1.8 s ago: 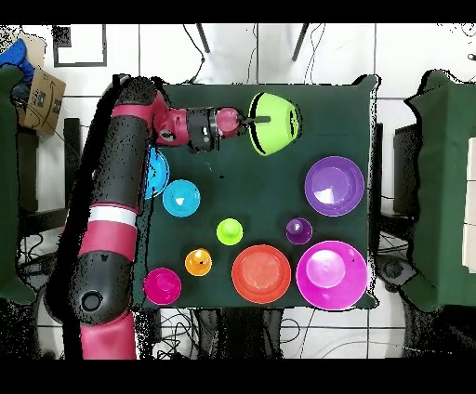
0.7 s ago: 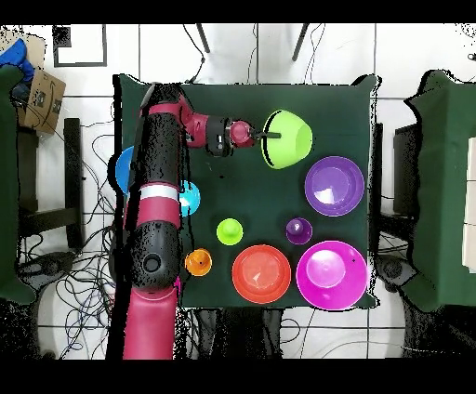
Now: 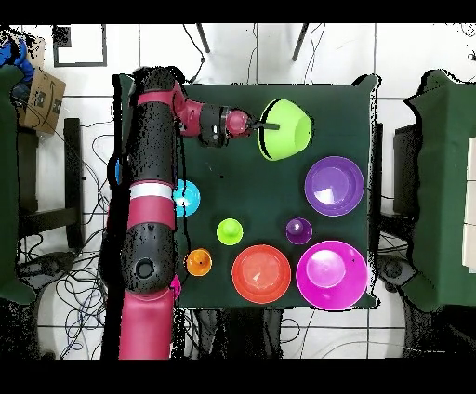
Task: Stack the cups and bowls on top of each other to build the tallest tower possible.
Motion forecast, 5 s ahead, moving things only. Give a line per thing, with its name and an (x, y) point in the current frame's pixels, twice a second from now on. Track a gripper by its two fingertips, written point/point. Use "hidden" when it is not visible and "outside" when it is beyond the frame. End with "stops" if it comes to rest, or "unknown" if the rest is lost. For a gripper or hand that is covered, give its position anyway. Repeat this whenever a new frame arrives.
green bowl: (283, 129) (275, 112) (270, 108) (274, 110) (280, 112) (290, 110) (297, 109) (297, 109) (292, 112) (282, 121) (281, 132)
gripper: (281, 127)/(281, 127) (275, 112)/(275, 112) (267, 102)/(267, 102) (268, 104)/(268, 104) (276, 107)/(276, 107) (284, 106)/(284, 106) (300, 102)/(300, 102) (300, 103)/(300, 103) (298, 104)/(298, 104) (284, 113)/(284, 113) (279, 125)/(279, 125)

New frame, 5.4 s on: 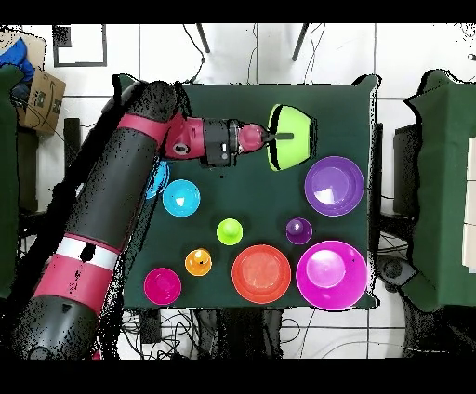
green bowl: (289, 138) (296, 150) (283, 153) (273, 155) (274, 160) (277, 164) (265, 167) (267, 166) (266, 162) (269, 155) (269, 161)
gripper: (294, 133)/(294, 133) (300, 147)/(300, 147) (285, 151)/(285, 151) (275, 153)/(275, 153) (274, 158)/(274, 158) (276, 162)/(276, 162) (277, 164)/(277, 165) (277, 164)/(277, 165) (277, 161)/(277, 162) (276, 157)/(277, 159) (279, 156)/(280, 158)

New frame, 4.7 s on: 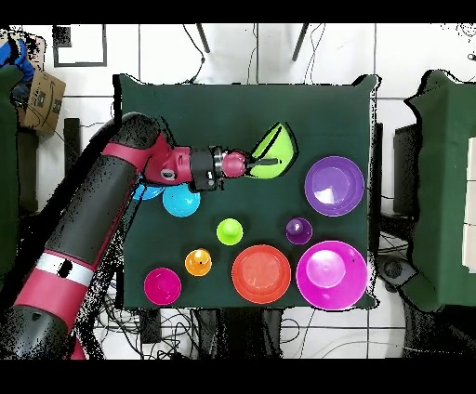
green bowl: (272, 152) (271, 160) (280, 154) (293, 148) (301, 147) (299, 152) (293, 151) (290, 148) (294, 142) (300, 149) (300, 153)
gripper: (277, 156)/(278, 158) (282, 157)/(283, 158) (292, 157)/(295, 159) (303, 150)/(308, 154) (311, 145)/(317, 150) (306, 146)/(313, 151) (301, 145)/(308, 150) (299, 144)/(306, 149) (308, 140)/(316, 145) (313, 140)/(323, 146) (316, 153)/(326, 160)

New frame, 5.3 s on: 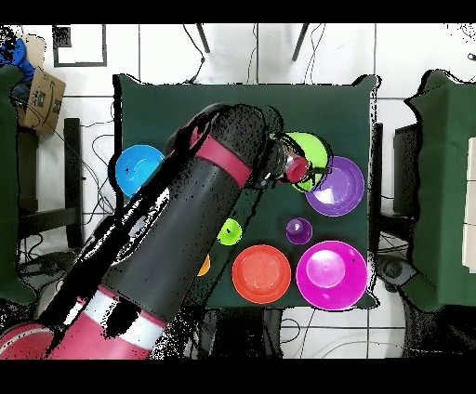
green bowl: (303, 160) (304, 176) (303, 163) (295, 163) (288, 166) (287, 165) (288, 162) (299, 153) hidden hidden (273, 88)
purple bowl: (334, 186) (334, 186) (334, 186) (334, 186) (334, 186) (334, 186) (334, 186) (334, 186) hidden hidden (342, 194)
gripper: (317, 158)/(328, 167) (323, 168)/(335, 180) (320, 165)/(333, 177) (311, 154)/(323, 162) (303, 163)/(314, 168) (301, 165)/(312, 171) (300, 161)/(311, 167) (313, 146)/(325, 157) (347, 152)/(362, 167) (354, 149)/(371, 164) (348, 146)/(366, 161)

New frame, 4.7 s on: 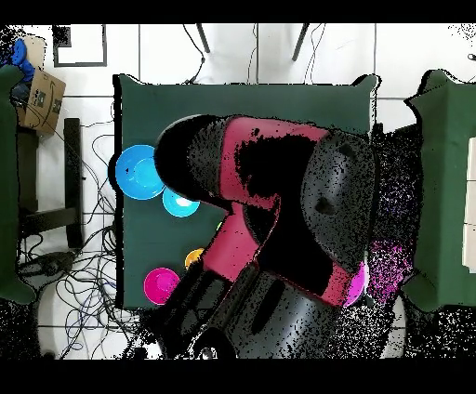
green bowl: hidden (273, 88) (259, 77) (262, 55) (268, 35) stops
gripper: (353, 148)/(371, 163) (342, 145)/(360, 159) (329, 142)/(346, 155) (330, 125)/(347, 136) (351, 106)/(367, 118) (341, 93)/(358, 106) (321, 87)/(337, 99) (320, 103)/(333, 115) (312, 105)/(327, 115) (303, 98)/(319, 108) (306, 94)/(322, 104)

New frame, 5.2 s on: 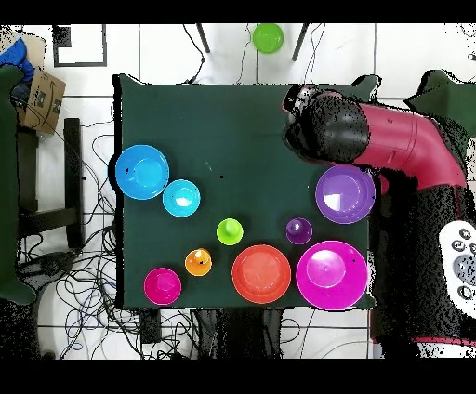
gripper: (306, 94)/(322, 103) (303, 94)/(319, 103) (303, 96)/(319, 104) (299, 92)/(315, 100) (303, 91)/(319, 99) (323, 93)/(339, 102) (324, 92)/(340, 101) (320, 89)/(336, 97) (294, 93)/(312, 101) (267, 100)/(285, 109) (276, 114)/(292, 125)

